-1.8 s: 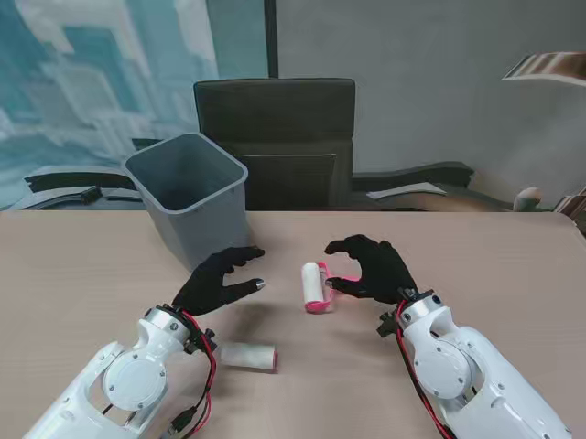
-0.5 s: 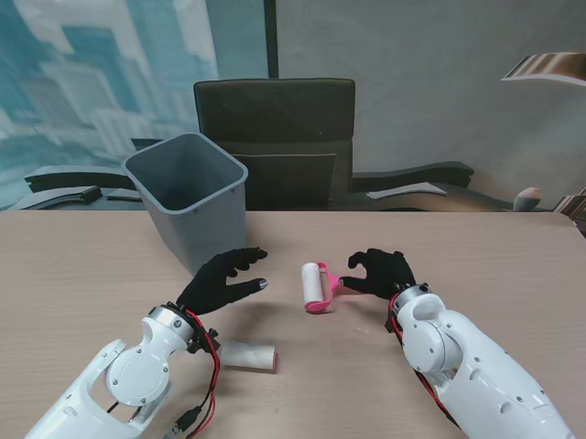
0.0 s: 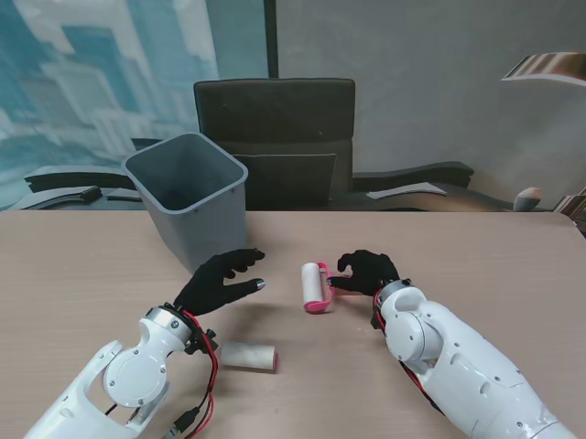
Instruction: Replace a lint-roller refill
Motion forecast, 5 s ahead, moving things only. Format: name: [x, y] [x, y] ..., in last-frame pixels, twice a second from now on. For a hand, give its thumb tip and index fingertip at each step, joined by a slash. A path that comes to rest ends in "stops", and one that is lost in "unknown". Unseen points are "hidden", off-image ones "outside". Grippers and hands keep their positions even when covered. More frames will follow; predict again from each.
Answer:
white lint roll with pink ends: [312, 285] [312, 285] [312, 284] [319, 291] [327, 289] [309, 278] [288, 275] [278, 275] [273, 273] [267, 270] [268, 271]
pink lint-roller handle: [341, 286] [341, 286] [339, 286] [346, 288] [354, 282] [335, 269] [315, 264] [306, 265] [300, 266] [295, 267] [294, 268]
left black-gloved robot hand: [264, 284]/[264, 255] [265, 284]/[265, 257] [265, 285]/[265, 258] [264, 286]/[264, 258] [267, 286]/[267, 259] [284, 287]/[279, 265] [298, 289]/[284, 269] [296, 286]/[279, 268] [292, 284]/[279, 266] stops
right black-gloved robot hand: [328, 281]/[340, 269] [324, 279]/[339, 272] [324, 279]/[333, 269] [328, 284]/[326, 268] [333, 282]/[322, 257] [318, 270]/[301, 241] [299, 267]/[280, 235] [292, 267]/[273, 239] [289, 264]/[277, 240] [286, 261]/[280, 242] [284, 256]/[280, 242]

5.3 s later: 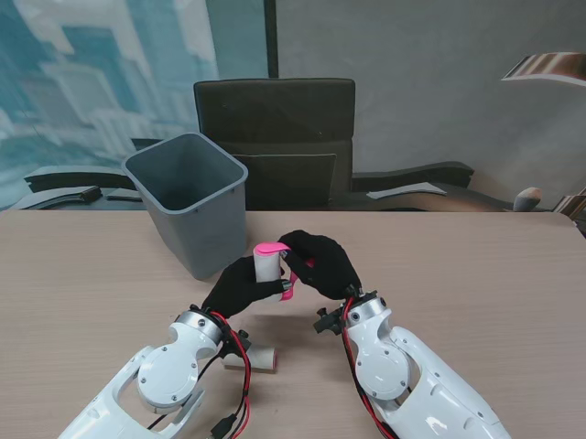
white lint roll with pink ends: [268, 272] [270, 274] [272, 279] [266, 275] [258, 268] [244, 242] [217, 181] [211, 176] hidden hidden hidden
pink lint-roller handle: [295, 268] [297, 269] [298, 273] [305, 275] [314, 277] [323, 279] [331, 280] [331, 281] [333, 281] [340, 281] [343, 282]
left black-gloved robot hand: [290, 284]/[282, 270] [292, 287]/[284, 273] [293, 292]/[279, 270] [288, 289]/[272, 265] [281, 284]/[265, 259] [266, 262]/[249, 233] [238, 206]/[220, 172] [219, 163]/[213, 120] [212, 185]/[209, 140] [229, 269]/[233, 234] [244, 332]/[248, 296]
right black-gloved robot hand: [282, 253]/[279, 242] [284, 253]/[281, 242] [283, 256]/[287, 245] [284, 263]/[293, 252] [285, 271]/[299, 261] [289, 274]/[307, 266] [298, 271]/[317, 266] [299, 272]/[318, 267] [299, 271]/[318, 268] [305, 271]/[325, 268] [309, 272]/[329, 268]

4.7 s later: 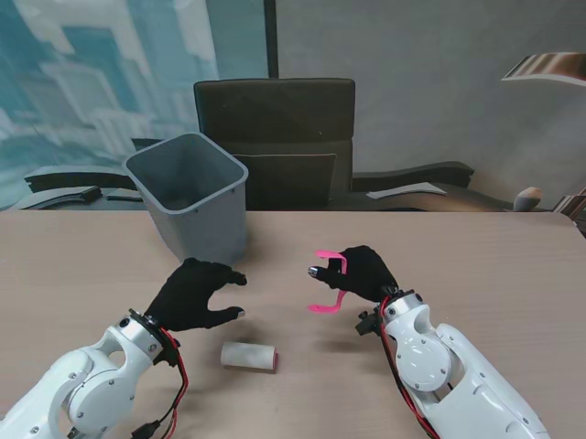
white lint roll with pink ends: [249, 357] [249, 357] [249, 357] [249, 357] [249, 352] [251, 311] [251, 271] [262, 267] [271, 271] [275, 275] [279, 278]
pink lint-roller handle: [343, 281] [343, 282] [343, 283] [342, 284] [338, 287] [334, 289] [320, 287] [307, 284] [306, 282] [309, 282] [311, 281]
left black-gloved robot hand: [244, 314]/[245, 281] [244, 347]/[250, 307] [249, 366]/[256, 326] [251, 370]/[257, 337] [258, 369]/[256, 336] [266, 328]/[253, 296] [269, 279]/[249, 255] [281, 269]/[256, 247] [289, 274]/[263, 250] [293, 277]/[267, 253] [297, 280]/[270, 256]
right black-gloved robot hand: [309, 271]/[329, 268] [309, 272]/[329, 269] [308, 274]/[327, 270] [306, 275]/[326, 271] [303, 277]/[324, 280] [300, 276]/[320, 290] [295, 266]/[306, 295] [286, 261]/[293, 295] [284, 261]/[292, 294] [286, 260]/[295, 292] [288, 259]/[299, 290]

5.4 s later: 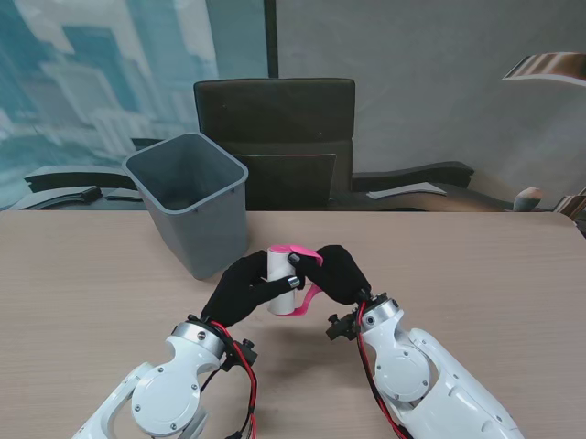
left black-gloved robot hand: [299, 282]/[272, 256] [300, 280]/[273, 253] [302, 278]/[275, 250] [303, 280]/[276, 250] [304, 282]/[276, 251] [304, 283]/[276, 252] [302, 284]/[274, 253] [297, 287]/[272, 254] [289, 294]/[274, 254] stops
right black-gloved robot hand: [290, 257]/[300, 288] [292, 251]/[301, 282] [294, 245]/[302, 275] [296, 245]/[303, 275] [298, 244]/[303, 275] [298, 244]/[303, 274] [296, 245]/[302, 273] [297, 247]/[304, 263] [309, 249]/[313, 240] [298, 262]/[303, 250] [296, 263]/[300, 253]

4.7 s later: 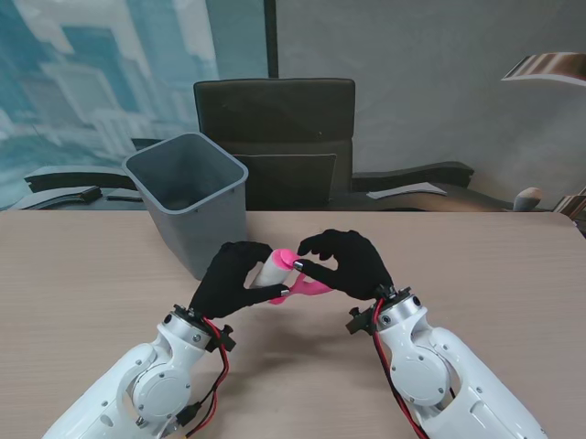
white lint roll with pink ends: [273, 273] [274, 273] [274, 275] [274, 277] [274, 274] [282, 272] [285, 272] [297, 276] [315, 305] [322, 328] [349, 327]
pink lint-roller handle: [305, 281] [306, 282] [306, 283] [306, 285] [306, 279] [312, 273] [317, 273] [330, 274] [343, 297] [346, 316] [369, 313]
left black-gloved robot hand: [288, 292]/[272, 252] [288, 292]/[273, 252] [290, 294]/[274, 253] [291, 295]/[276, 255] [290, 293]/[274, 252] [297, 290]/[277, 249] [299, 289]/[277, 249] [284, 285]/[277, 244] [270, 283]/[269, 248] stops
right black-gloved robot hand: [295, 264]/[299, 253] [297, 262]/[300, 253] [295, 263]/[299, 255] [302, 263]/[307, 255] [309, 292]/[302, 254] [310, 287]/[298, 245] [316, 284]/[308, 249] [331, 284]/[325, 256] [345, 306]/[339, 284] [351, 326]/[341, 305] [378, 321]/[367, 301]

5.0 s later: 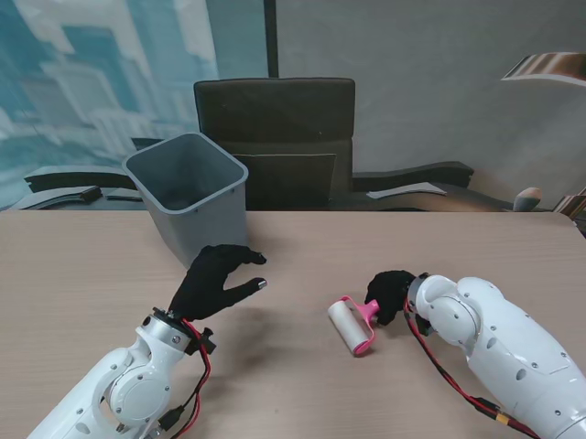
white lint roll with pink ends: [349, 327] [391, 324] [370, 331] [333, 342] [358, 333] [387, 326] [360, 335] [346, 339] [379, 330] [377, 331] [373, 331]
pink lint-roller handle: [369, 313] [411, 310] [390, 316] [353, 326] [378, 318] [407, 313] [379, 320] [364, 323] [398, 317] [396, 318] [392, 317]
right black-gloved robot hand: [378, 321]/[367, 301] [424, 319]/[411, 298] [403, 324]/[389, 304] [364, 333]/[351, 313] [393, 329]/[380, 307] [423, 324]/[411, 301] [395, 329]/[380, 307] [379, 332]/[365, 310] [416, 327]/[402, 303] [413, 328]/[399, 304] [407, 327]/[394, 305]

